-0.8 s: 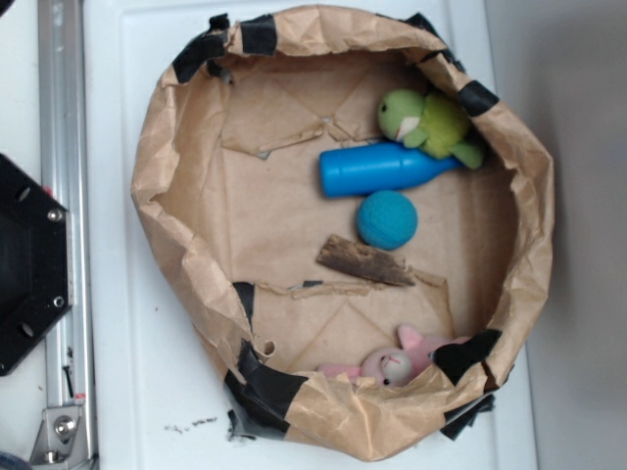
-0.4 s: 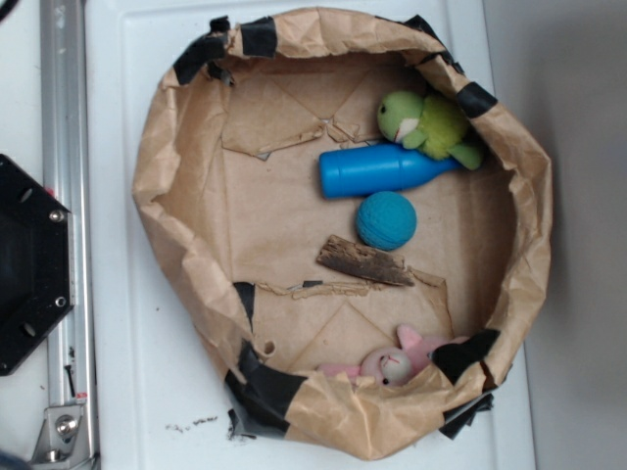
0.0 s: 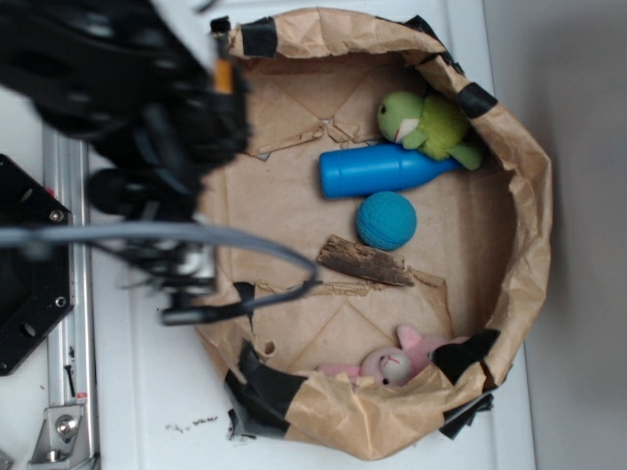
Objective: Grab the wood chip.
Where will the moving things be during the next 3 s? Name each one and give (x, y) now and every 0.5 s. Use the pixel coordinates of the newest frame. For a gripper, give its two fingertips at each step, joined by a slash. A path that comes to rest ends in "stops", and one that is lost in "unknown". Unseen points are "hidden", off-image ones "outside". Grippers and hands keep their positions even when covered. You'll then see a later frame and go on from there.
black robot gripper: (191, 279)/(206, 171) (235, 295)/(247, 181) (278, 312)/(289, 190) (335, 311)/(344, 199) (354, 288)/(361, 229) (358, 269)/(364, 229) (358, 255)/(364, 206)

